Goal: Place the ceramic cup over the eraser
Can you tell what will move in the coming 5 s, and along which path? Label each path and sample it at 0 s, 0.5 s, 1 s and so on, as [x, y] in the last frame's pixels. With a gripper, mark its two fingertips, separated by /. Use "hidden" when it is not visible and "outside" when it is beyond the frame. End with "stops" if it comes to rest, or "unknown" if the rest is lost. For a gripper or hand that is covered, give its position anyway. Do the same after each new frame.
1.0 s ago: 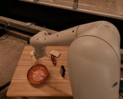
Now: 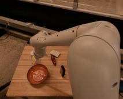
white ceramic cup: [36, 59] [36, 59] [36, 59] [36, 59] [36, 59] [36, 59] [36, 59] hidden hidden hidden [39, 52]
robot's right gripper: [34, 65]/[45, 57] [34, 65]/[45, 57] [34, 65]/[45, 57] [33, 63]/[44, 55] [31, 60]/[40, 51] [30, 59]/[39, 51] [30, 59]/[38, 50] [30, 59]/[37, 51] [32, 57]/[35, 53] [33, 53]/[34, 53] [37, 49]/[37, 49]

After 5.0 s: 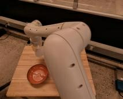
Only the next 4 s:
white ceramic cup: [39, 52] [44, 53] [50, 56] [55, 60] [58, 63] [61, 66] [62, 68] [60, 71] [59, 72]
robot's right gripper: [37, 49]/[37, 49] [42, 49]/[42, 49] [47, 52]/[48, 51] [54, 56]/[54, 55] [57, 59]/[58, 58] [60, 61]/[61, 60] [62, 63]/[63, 63] [58, 67]/[63, 65] [53, 70]/[64, 64]

